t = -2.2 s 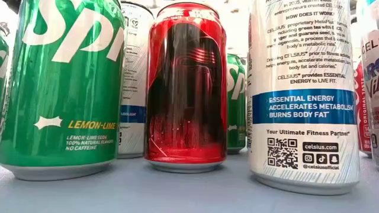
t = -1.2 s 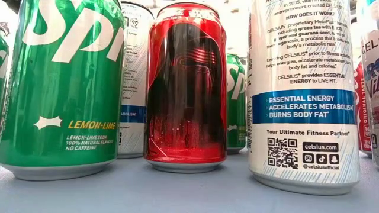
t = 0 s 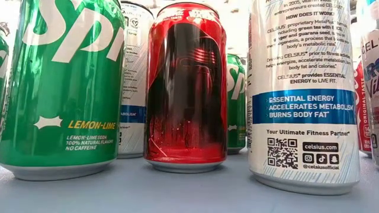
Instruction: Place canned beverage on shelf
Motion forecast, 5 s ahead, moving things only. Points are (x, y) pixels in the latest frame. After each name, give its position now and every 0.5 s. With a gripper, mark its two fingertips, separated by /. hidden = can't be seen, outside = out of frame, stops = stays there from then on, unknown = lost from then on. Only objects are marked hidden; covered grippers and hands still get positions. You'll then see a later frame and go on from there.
robot's left gripper: (87, 13)/(87, 13) (84, 14)/(84, 14) outside (109, 6)/(109, 6) (119, 25)/(119, 25) outside outside outside (146, 1)/outside outside (222, 9)/outside
robot's right gripper: outside outside outside outside outside outside outside outside outside outside/(302, 6) (307, 2)/(304, 11)

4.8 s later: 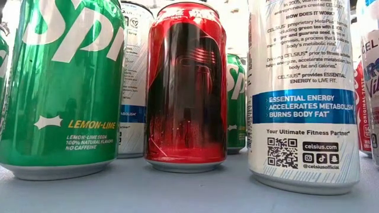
green Sprite can: (224, 104) (224, 104) (224, 104) (224, 104) (224, 104) (222, 104) (218, 103) (214, 102) (212, 100) (221, 101) (226, 102)
robot's left gripper: (211, 3)/outside (225, 18)/outside (234, 18)/outside (234, 32)/(231, 12) (235, 56)/(232, 39) (232, 65)/(229, 48) (227, 75)/(223, 62) (224, 71)/(221, 61) (240, 49)/(239, 39) (232, 45)/(225, 19) (227, 64)/(218, 45)
robot's right gripper: (307, 2)/(304, 11) (308, 5)/(304, 14) (309, 8)/(305, 16) (311, 11)/(307, 21) (315, 20)/(310, 29) (315, 20)/(310, 29) (315, 21)/(311, 30) (316, 23)/(312, 32) (316, 23)/(312, 32) (317, 23)/(312, 32) (318, 26)/(313, 34)

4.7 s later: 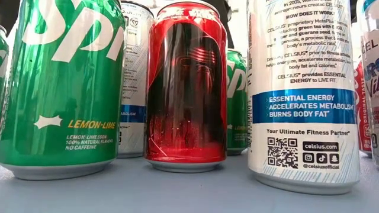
green Sprite can: (225, 102) (226, 102) (227, 102) (228, 84) (231, 27) (230, 7) hidden hidden hidden hidden hidden
robot's left gripper: (232, 49)/(225, 28) (230, 71)/(222, 54) (229, 80)/(225, 66) (227, 63)/(225, 45) (227, 8)/outside outside (204, 30)/(201, 23) (196, 34)/(189, 28) (198, 32)/(189, 25) (201, 40)/(195, 35) (201, 44)/(195, 38)
robot's right gripper: (318, 26)/(313, 34) (318, 26)/(314, 34) (319, 25)/(314, 34) (319, 25)/(314, 34) (319, 25)/(314, 34) (319, 25)/(314, 34) (311, 25)/(308, 33) (296, 35)/(295, 41) (288, 35)/(289, 42) (287, 32)/(288, 41) (286, 30)/(287, 40)

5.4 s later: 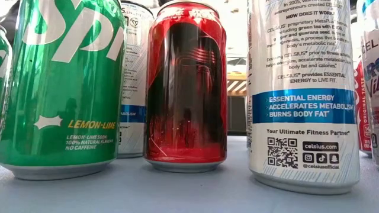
robot's left gripper: (197, 38)/(192, 36) (183, 9)/(180, 3) outside outside outside outside outside outside outside outside outside
robot's right gripper: (277, 25)/(280, 35) (242, 27)/(246, 35) (214, 10)/(215, 16) (199, 27)/(198, 34) (204, 49)/(200, 53) (202, 44)/(197, 49) (201, 49)/(200, 51) (221, 40)/(223, 43) (251, 45)/(254, 48) (248, 57)/(251, 59) (244, 54)/(246, 56)

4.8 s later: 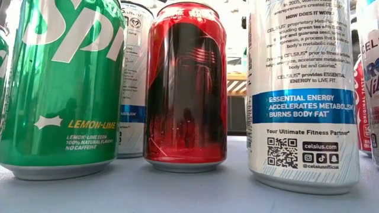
green Sprite can: (251, 61) (246, 59) hidden (250, 52) hidden hidden hidden hidden hidden hidden hidden
robot's right gripper: (248, 56)/(250, 58) (244, 41)/(245, 44) (257, 32)/(256, 35) (250, 42)/(250, 44) (250, 52)/(250, 53) (249, 60)/(249, 61) (251, 62)/(251, 63) (250, 62)/(251, 64) (252, 63)/(252, 65) (251, 62)/(252, 65) (247, 60)/(248, 62)

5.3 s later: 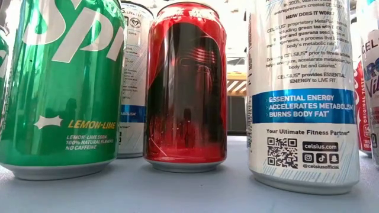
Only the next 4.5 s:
robot's left gripper: outside outside outside outside outside outside outside outside (0, 18)/outside outside
robot's right gripper: (246, 50)/(248, 51) outside/(263, 8) outside outside outside outside outside outside stops

